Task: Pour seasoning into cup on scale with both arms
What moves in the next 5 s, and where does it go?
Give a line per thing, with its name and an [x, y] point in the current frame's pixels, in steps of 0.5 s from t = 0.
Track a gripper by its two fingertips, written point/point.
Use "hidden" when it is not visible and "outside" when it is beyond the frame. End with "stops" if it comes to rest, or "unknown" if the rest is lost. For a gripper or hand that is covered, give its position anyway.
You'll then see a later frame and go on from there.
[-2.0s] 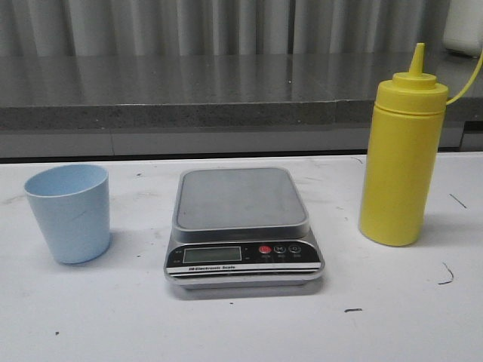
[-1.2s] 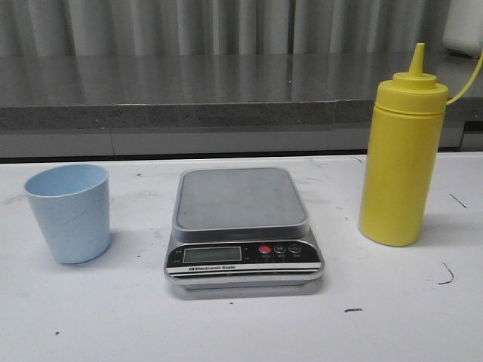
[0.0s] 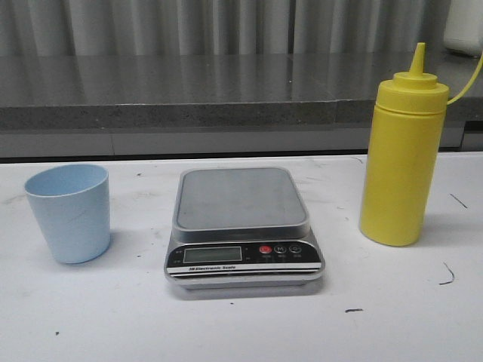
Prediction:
light blue plastic cup: [70, 213] [70, 213] [70, 213] [70, 213] [70, 213] [66, 208] [138, 159] [200, 144] [232, 159] stops
robot's left gripper: outside outside outside [46, 103]/[99, 113] [88, 199]/[134, 216] [97, 225]/[103, 227] [156, 153]/[157, 154] [260, 150]/[262, 151] [255, 164]/[267, 168] [250, 132]/[291, 143] [210, 33]/[223, 35]

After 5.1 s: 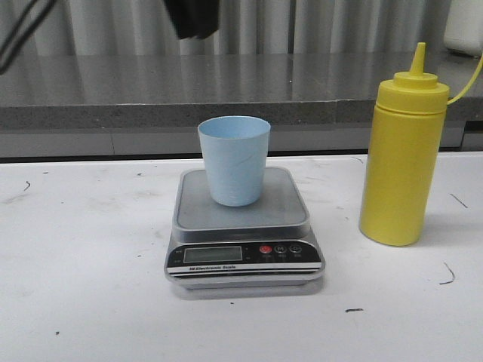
robot's left gripper: [189, 41]/[196, 42] [21, 58]/[21, 58] outside outside outside stops
robot's right gripper: outside outside outside outside outside [432, 165]/outside [375, 197]/[433, 197] [366, 181]/[421, 185] [350, 187]/[401, 190] [349, 184]/[401, 187] [353, 184]/[397, 186]

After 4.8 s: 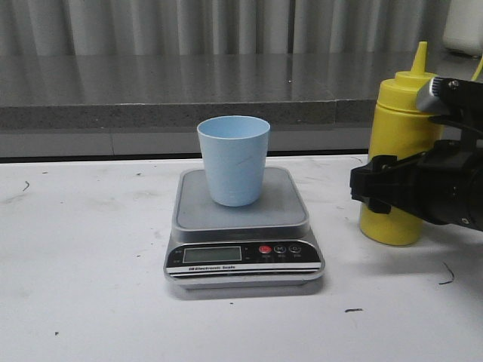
yellow squeeze bottle: [403, 155] [402, 138] [374, 80] [358, 68] [342, 56] [345, 51] [351, 53] [358, 74] [371, 107] [384, 139] [396, 152]
robot's right gripper: [353, 184]/[397, 186] [355, 165]/[398, 159] [337, 122]/[373, 97] [326, 107]/[343, 68] [329, 88]/[331, 46] [324, 71]/[332, 27] [333, 94]/[372, 75] [323, 105]/[366, 108] [341, 132]/[386, 133] [343, 170]/[387, 168] [352, 179]/[396, 175]

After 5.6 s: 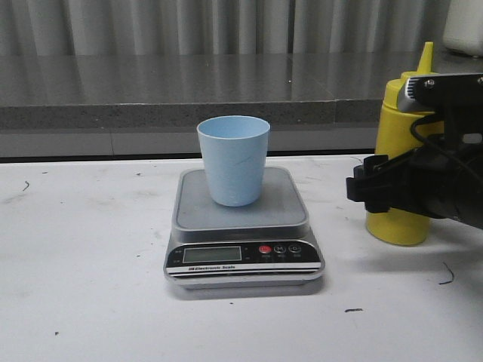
robot's right gripper: [356, 178]/[407, 174] [372, 208]/[426, 201] [436, 173]/[460, 171] outside outside outside outside outside outside stops

